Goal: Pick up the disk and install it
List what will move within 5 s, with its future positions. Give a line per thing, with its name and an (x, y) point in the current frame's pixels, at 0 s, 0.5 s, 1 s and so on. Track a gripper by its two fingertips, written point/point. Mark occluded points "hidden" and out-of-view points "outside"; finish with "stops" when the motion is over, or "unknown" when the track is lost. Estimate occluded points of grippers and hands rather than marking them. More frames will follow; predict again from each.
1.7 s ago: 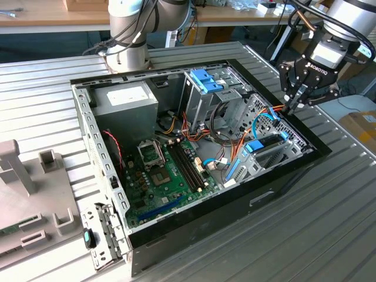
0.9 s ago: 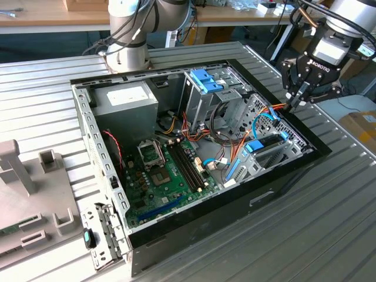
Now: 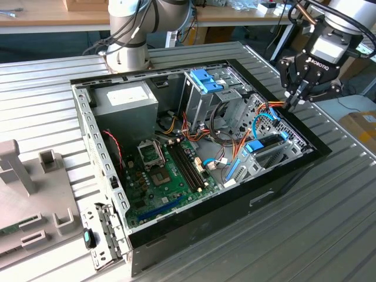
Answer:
black power connector with orange wires: (286, 107) (284, 108) (283, 109) (283, 109) (282, 109) (281, 110) (280, 111) (280, 112) (279, 113) (278, 114) (275, 115)
gripper: (288, 105)/(291, 107) (286, 106)/(290, 108) (283, 107)/(287, 109) (284, 107)/(287, 109) (284, 107)/(287, 109) (282, 108)/(285, 110) (280, 110)/(282, 111) (279, 110)/(282, 112) (279, 113)/(282, 114) (278, 114)/(281, 116) (275, 116)/(277, 117)

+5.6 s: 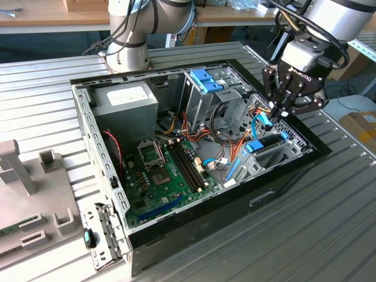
black power connector with orange wires: (273, 117) (272, 118) (271, 119) (271, 120) (271, 123) (271, 126) (271, 128) stops
gripper: (273, 117)/(276, 119) (273, 118)/(275, 120) (272, 118)/(274, 120) (272, 119)/(274, 121) (272, 120)/(274, 122) (272, 124)/(274, 127) (272, 127)/(274, 130) (272, 128)/(274, 130) (272, 129)/(274, 131) stops

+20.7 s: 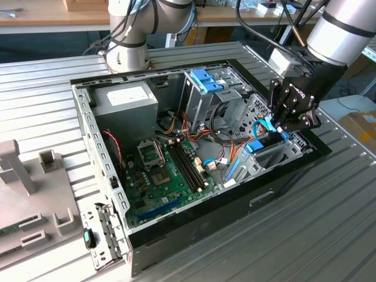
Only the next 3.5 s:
black power connector with orange wires: (274, 130) (279, 125) (285, 121) (288, 118) (289, 118) (287, 118) (285, 120) (284, 120)
blue SATA data cable: (261, 127) (264, 126) (267, 124) (268, 123) (268, 122) (267, 123) stops
gripper: (273, 130)/(276, 135) (277, 122)/(281, 127) (282, 120)/(286, 125) (287, 119)/(290, 124) (287, 118)/(291, 122) (283, 119)/(287, 124) (281, 120)/(285, 125) (281, 120)/(285, 125)

